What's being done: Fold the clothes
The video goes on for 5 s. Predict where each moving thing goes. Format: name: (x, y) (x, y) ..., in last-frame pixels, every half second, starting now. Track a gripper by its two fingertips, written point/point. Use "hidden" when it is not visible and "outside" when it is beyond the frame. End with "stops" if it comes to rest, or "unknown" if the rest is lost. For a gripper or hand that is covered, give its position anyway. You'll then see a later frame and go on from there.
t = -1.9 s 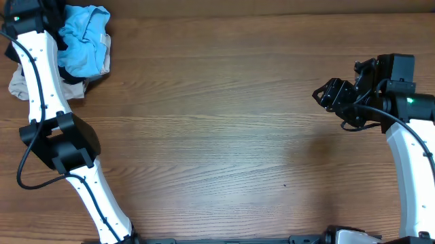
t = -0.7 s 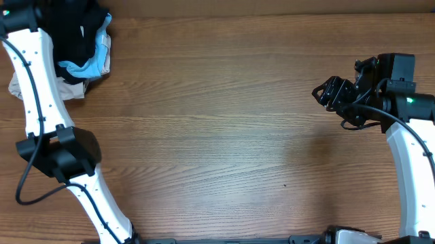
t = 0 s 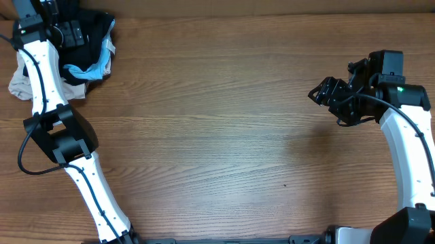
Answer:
robot's left gripper: (48, 41)/(79, 35) (8, 12)/(50, 5) outside outside outside outside outside outside outside outside/(38, 0) (25, 44)/(76, 39)
robot's right gripper: (310, 95)/(330, 108) (319, 62)/(348, 72) (360, 66)/(407, 66) (366, 88)/(416, 84) (354, 82)/(404, 73) (316, 130)/(354, 121) (313, 136)/(348, 132) (315, 137)/(350, 137) stops

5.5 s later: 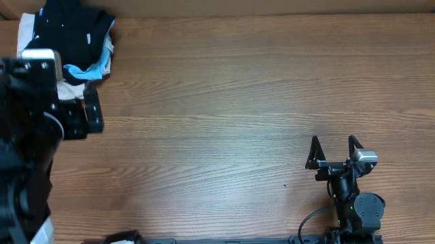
robot's left gripper: (38, 93)/(94, 91) (69, 150)/(117, 147) (88, 112)/(135, 117) (110, 123)/(150, 131) (124, 120)/(160, 131) (121, 130)/(154, 134) (118, 137)/(152, 138) (117, 148)/(149, 144) (112, 146)/(146, 142) stops

